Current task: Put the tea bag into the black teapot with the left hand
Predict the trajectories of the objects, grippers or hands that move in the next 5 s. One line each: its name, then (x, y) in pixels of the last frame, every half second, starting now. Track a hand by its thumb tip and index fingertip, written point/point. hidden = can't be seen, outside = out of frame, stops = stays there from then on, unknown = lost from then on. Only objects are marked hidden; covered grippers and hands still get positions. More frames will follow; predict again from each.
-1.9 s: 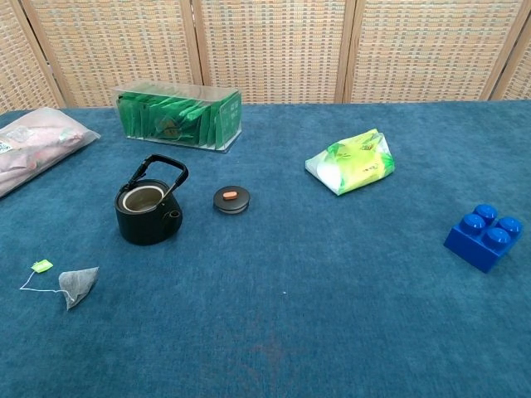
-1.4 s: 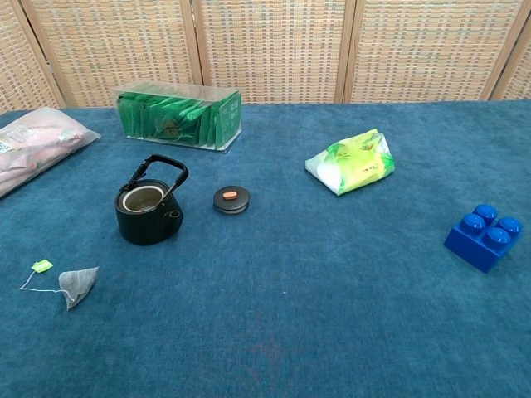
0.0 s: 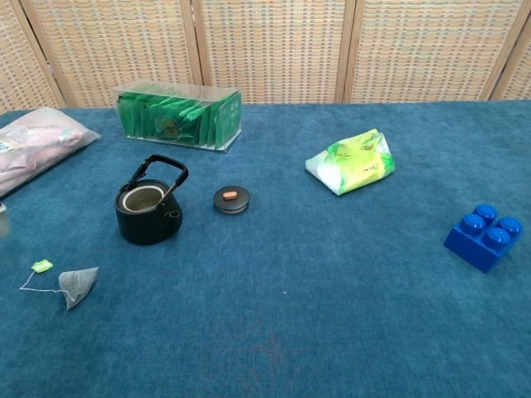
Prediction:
left robot hand: (0, 255)/(3, 236) (11, 274)/(28, 249) (23, 283)/(41, 256) (30, 280)/(45, 258) (38, 275)/(51, 259) (43, 272)/(47, 264) (45, 270)/(44, 266) (48, 265)/(46, 262) (51, 259)/(48, 255) (57, 250)/(54, 248) (60, 217)/(59, 214)

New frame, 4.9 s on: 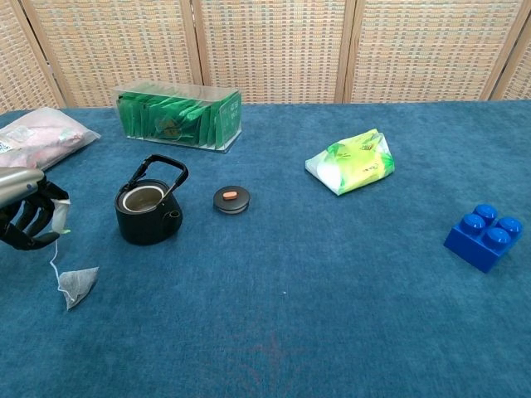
pyramid tea bag: (77, 285) (82, 272) (119, 225) (160, 186) (135, 196) (142, 197) stops
left robot hand: (59, 235)/(57, 231) (64, 169)/(63, 165) (93, 114)/(90, 108) (105, 74)/(101, 69) (96, 87)/(94, 83) (94, 122)/(92, 117) (72, 175)/(71, 171) (47, 217)/(77, 205) (33, 221)/(102, 196) (56, 215)/(124, 191) (81, 221)/(140, 204)

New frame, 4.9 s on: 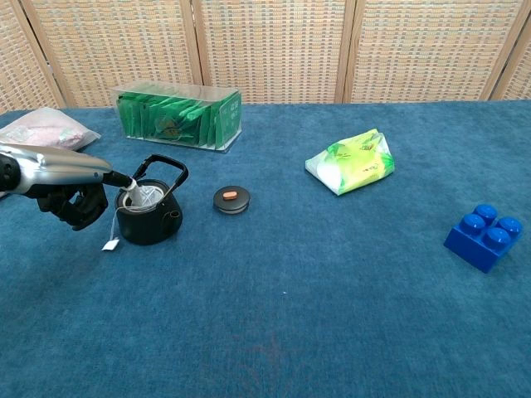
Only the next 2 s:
left robot hand: (81, 221)/(139, 204) (81, 221)/(143, 207) (52, 187)/(120, 158) outside outside

